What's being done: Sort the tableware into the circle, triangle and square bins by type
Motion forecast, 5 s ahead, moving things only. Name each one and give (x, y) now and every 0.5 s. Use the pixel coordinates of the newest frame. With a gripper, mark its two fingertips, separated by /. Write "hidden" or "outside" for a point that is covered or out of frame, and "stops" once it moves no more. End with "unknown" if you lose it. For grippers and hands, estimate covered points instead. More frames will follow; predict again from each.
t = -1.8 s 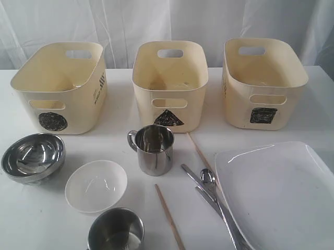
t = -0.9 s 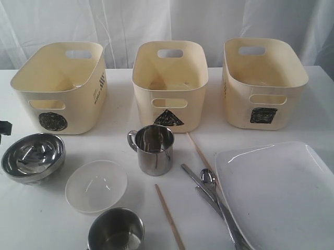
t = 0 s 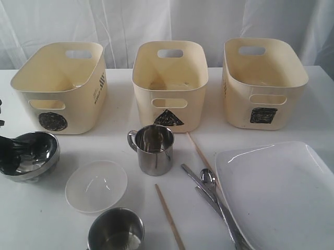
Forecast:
steel bowl: (28, 156) (25, 156) (11, 81) (15, 31) (38, 41) (48, 71) (55, 82) (61, 94) stops
white bowl: (97, 187) (97, 187) (97, 187) (97, 187) (97, 187) (97, 187) (97, 187) (97, 187) (97, 187) (96, 183) (88, 150)
robot's left gripper: outside/(22, 159) outside/(13, 160) outside outside (23, 35)/(30, 35) (35, 44)/(57, 47) (6, 23)/(32, 22) (38, 152)/(63, 142) (56, 174)/(77, 164) (77, 185)/(98, 178) (76, 147)/(83, 146)

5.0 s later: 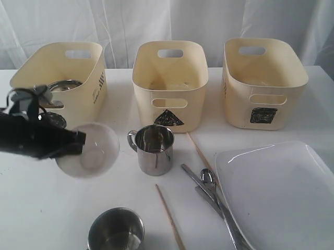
white bowl: (88, 150) (22, 14) (60, 16) (75, 44) (64, 78) (60, 92) stops
robot's left gripper: (76, 147)/(83, 146) outside (39, 0)/(47, 1) (61, 35)/(68, 37) (54, 51)/(70, 54) (49, 54)/(74, 54) (58, 99)/(62, 99) (118, 201)/(119, 201) (119, 200)/(120, 201) (117, 194)/(126, 210) (117, 216)/(127, 230)

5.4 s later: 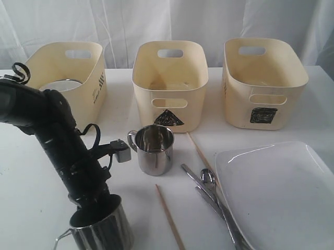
steel mug: (100, 230) (88, 116) (72, 36) (60, 35) (67, 50) (64, 67) (60, 78) stops
steel mug: (153, 149) (153, 149) (153, 149) (153, 149) (153, 149) (153, 149) (153, 149) (153, 149) (153, 149) (153, 149) (143, 154)
robot's left gripper: (115, 228)/(117, 232) (92, 103)/(95, 109) outside (56, 22)/(63, 26) (53, 23)/(76, 32) (52, 41)/(71, 46) (69, 61)/(81, 61) (125, 102)/(128, 102) (113, 125)/(134, 132) (125, 119)/(145, 126) (136, 135)/(153, 142)

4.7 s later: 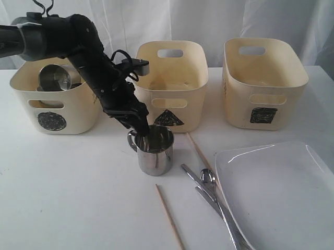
steel mug: (153, 149) (137, 157) (112, 150) (87, 86) (72, 66) (62, 61) (62, 81) (60, 87) stops
cream bin with triangle mark: (170, 86) (164, 83) (149, 80) (154, 83) stops
robot's left gripper: (134, 126)/(152, 133) (134, 139)/(144, 145) (108, 137)/(117, 145) (64, 30)/(80, 40) (42, 32)/(59, 37) (38, 42)/(64, 46) (16, 11)/(46, 15) outside outside outside outside

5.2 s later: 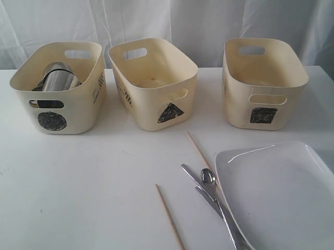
robot's right gripper: outside outside outside outside outside outside outside (265, 128)/(265, 128) outside outside/(233, 245) outside/(245, 243)

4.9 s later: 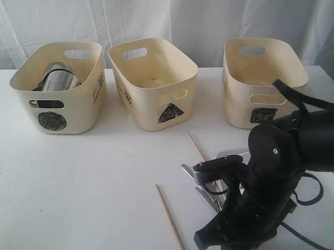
steel spoon: (218, 204) (220, 205) (217, 205) (207, 196) (192, 132) (183, 53) hidden hidden hidden hidden hidden
steel fork: (228, 222) (228, 222) (225, 223) (220, 223) stops
robot's right gripper: outside/(240, 248) (224, 240)/(241, 233) (224, 239)/(235, 235) (219, 229)/(224, 227) (187, 160)/(192, 159) (172, 43)/(177, 44) (141, 41)/(145, 41) (153, 48)/(165, 49) (157, 103)/(157, 103) (204, 167)/(205, 165) (193, 178)/(203, 164)

